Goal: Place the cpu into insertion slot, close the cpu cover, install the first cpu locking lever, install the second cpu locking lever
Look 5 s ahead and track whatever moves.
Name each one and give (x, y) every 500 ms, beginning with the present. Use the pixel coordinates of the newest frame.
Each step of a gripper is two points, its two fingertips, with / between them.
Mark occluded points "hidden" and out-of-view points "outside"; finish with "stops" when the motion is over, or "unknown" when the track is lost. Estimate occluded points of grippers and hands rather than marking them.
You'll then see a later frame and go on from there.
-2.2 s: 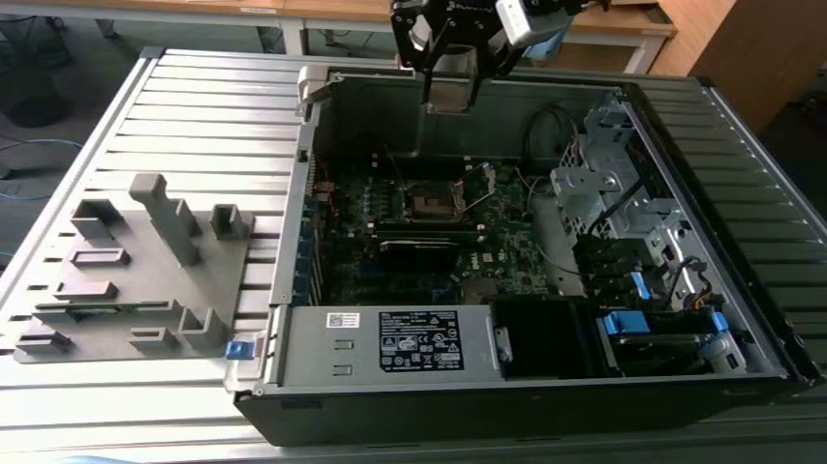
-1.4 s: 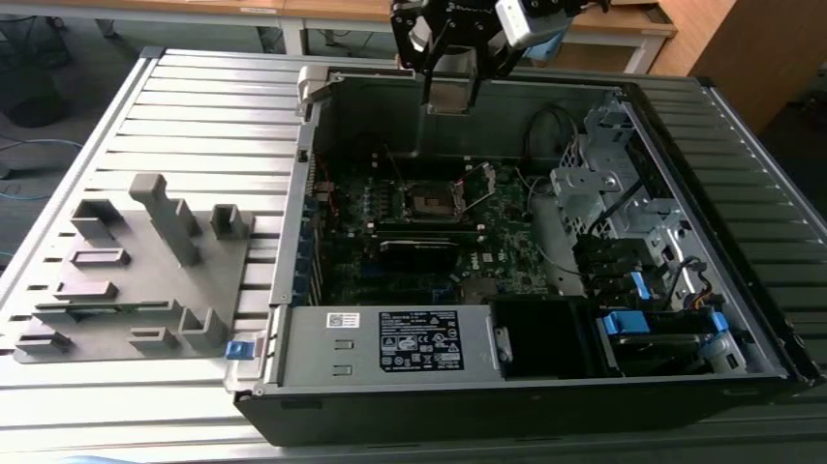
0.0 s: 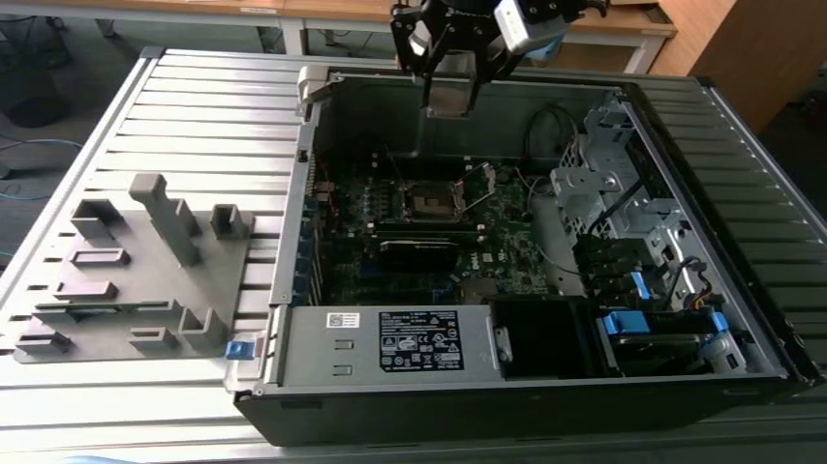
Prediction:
cpu chip: (448, 102) (448, 103) (448, 103) (447, 104) (447, 106) (447, 107) (447, 109) (447, 111) (447, 113) (446, 117) (446, 122)
gripper: (465, 109)/(428, 108) (465, 110)/(428, 108) (464, 110)/(428, 109) (464, 111)/(428, 110) (464, 112)/(428, 111) (464, 113)/(428, 112) (464, 114)/(428, 113) (464, 115)/(428, 114) (463, 117)/(428, 116) (463, 121)/(428, 120) (462, 126)/(428, 125)

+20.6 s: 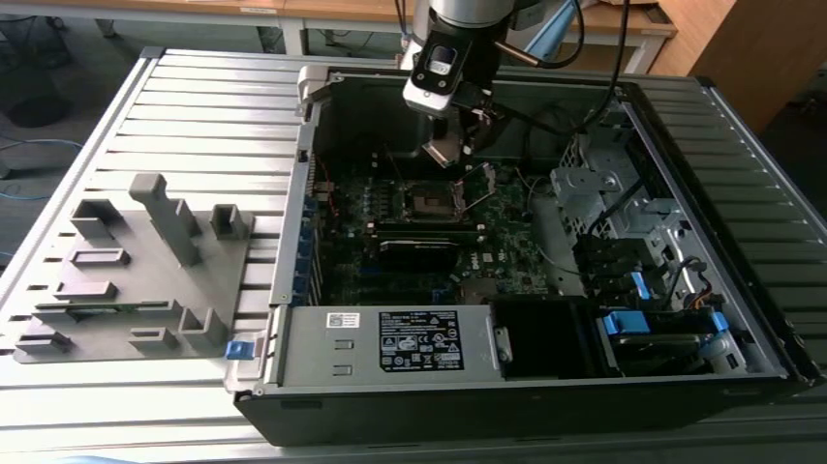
cpu chip: (445, 148) (445, 150) (445, 151) (445, 152) (445, 153) (445, 153) (444, 154) (443, 157) (442, 162) stops
gripper: (464, 161)/(443, 141) (463, 162)/(444, 141) (462, 164)/(446, 142) (462, 166)/(448, 143) (461, 167)/(449, 144) (460, 169)/(451, 145) (458, 171)/(452, 147) (457, 172)/(452, 148) (455, 176)/(451, 152) stops

